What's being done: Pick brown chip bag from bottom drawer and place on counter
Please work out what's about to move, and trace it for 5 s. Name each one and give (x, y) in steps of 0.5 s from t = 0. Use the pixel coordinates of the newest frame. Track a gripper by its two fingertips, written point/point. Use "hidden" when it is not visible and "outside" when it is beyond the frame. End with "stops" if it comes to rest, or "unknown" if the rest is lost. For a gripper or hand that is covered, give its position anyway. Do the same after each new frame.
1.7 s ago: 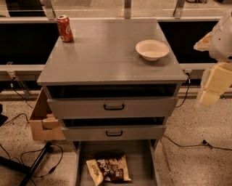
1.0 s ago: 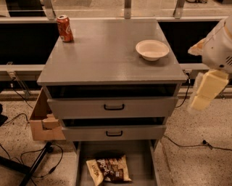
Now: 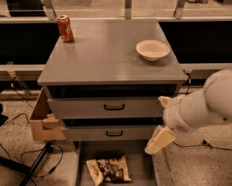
robot gripper: (148, 152)/(159, 98) (141, 147)/(156, 99) (134, 141)/(152, 99) (126, 143)/(145, 104) (118, 158)/(133, 119) (112, 165)/(124, 129) (110, 169)/(121, 134) (111, 171)/(121, 136) (116, 172)/(122, 140) (120, 173)/(122, 142) (120, 177)/(120, 146)

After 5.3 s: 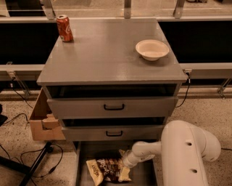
brown chip bag: (109, 170) (109, 170) (109, 170) (106, 174) (105, 174) (115, 169) (127, 168) (138, 157) (141, 150) (145, 143) (157, 128)
robot gripper: (120, 181)/(120, 150) (118, 181)/(117, 152) (112, 181)/(112, 157) (108, 179)/(109, 162) (108, 175)/(109, 163) (116, 171)/(118, 159) (128, 170)/(130, 156) (140, 159)/(143, 145) (143, 153)/(147, 139) (148, 147)/(151, 132) (161, 133)/(166, 115)

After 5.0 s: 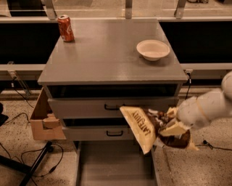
brown chip bag: (157, 128) (163, 100) (154, 68) (136, 41) (117, 26) (110, 28) (104, 31) (104, 31) (103, 32) (104, 40) (105, 48)
robot gripper: (161, 133)/(166, 115) (167, 106)/(174, 87) (155, 74)/(163, 54) (134, 46)/(143, 28) (115, 31)/(123, 16) (108, 32)/(115, 17) (100, 32)/(107, 18) (102, 33)/(108, 19) (100, 34)/(107, 20) (95, 38)/(107, 21) (90, 42)/(106, 21)

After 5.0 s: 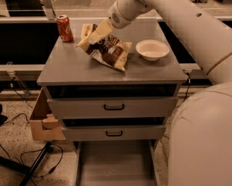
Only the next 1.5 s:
robot gripper: (90, 42)/(106, 21) (102, 42)/(121, 25) (115, 41)/(135, 30) (123, 41)/(145, 33)

